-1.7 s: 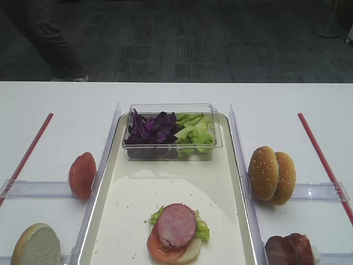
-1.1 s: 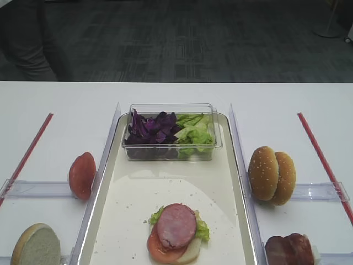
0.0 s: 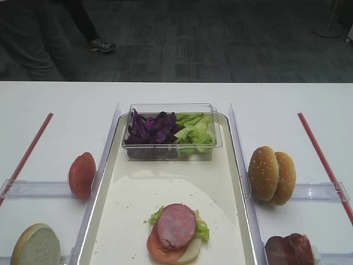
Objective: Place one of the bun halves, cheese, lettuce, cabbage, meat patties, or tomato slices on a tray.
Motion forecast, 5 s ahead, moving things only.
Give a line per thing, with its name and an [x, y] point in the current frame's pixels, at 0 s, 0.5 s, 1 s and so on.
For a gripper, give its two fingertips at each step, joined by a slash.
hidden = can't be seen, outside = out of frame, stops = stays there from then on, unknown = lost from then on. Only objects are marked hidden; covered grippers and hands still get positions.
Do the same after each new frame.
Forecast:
robot's left gripper: outside outside outside/[7, 130] [34, 115]/[55, 115] [80, 111]/[98, 111] [113, 112]/[130, 114] [130, 114]/[147, 116] [142, 121]/[160, 123] [146, 130]/[163, 132] [147, 136]/[161, 138] [152, 132]/[160, 133]

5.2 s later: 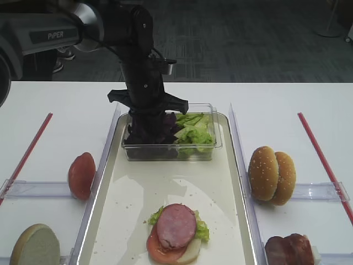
purple cabbage strip: hidden hidden [152, 129] [153, 125] [156, 121] [158, 123] [156, 142] [158, 175] [153, 196] [150, 203] [152, 202]
robot's left gripper: [153, 132]/[159, 133] [156, 132]/[156, 132] [156, 127]/[156, 127] [156, 117]/[156, 117] [158, 103]/[158, 103] [160, 108]/[160, 108] [156, 120]/[156, 120] [161, 161]/[161, 161] [155, 188]/[155, 188] [153, 190]/[153, 190] [151, 197]/[151, 197]

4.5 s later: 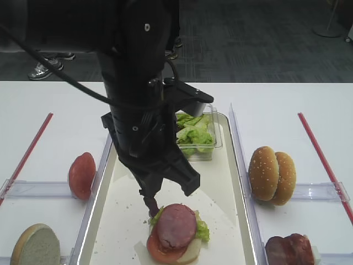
purple cabbage strip: [150, 203] [152, 202] [153, 202] [158, 199] [162, 203] [166, 207] [169, 210] [172, 213] [173, 214] [176, 216] [176, 216]
robot's left gripper: [153, 190]/[153, 191] [151, 197]/[151, 197] [154, 196]/[154, 196] [160, 190]/[160, 190] [166, 195]/[166, 195] [175, 205]/[175, 205] [183, 219]/[183, 219] [192, 223]/[192, 223] [195, 225]/[195, 225] [198, 226]/[199, 226] [197, 225]/[200, 228]

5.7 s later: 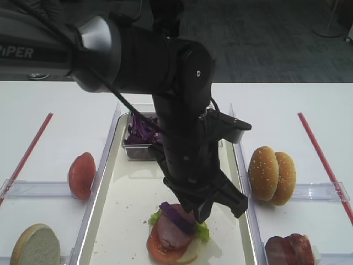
robot's left gripper: [196, 214]/[206, 221] [197, 177]/[208, 184] [170, 146]/[183, 153] [122, 113]/[135, 117] [66, 98]/[80, 100] [33, 94]/[48, 95] [6, 112]/[26, 113] outside outside outside outside

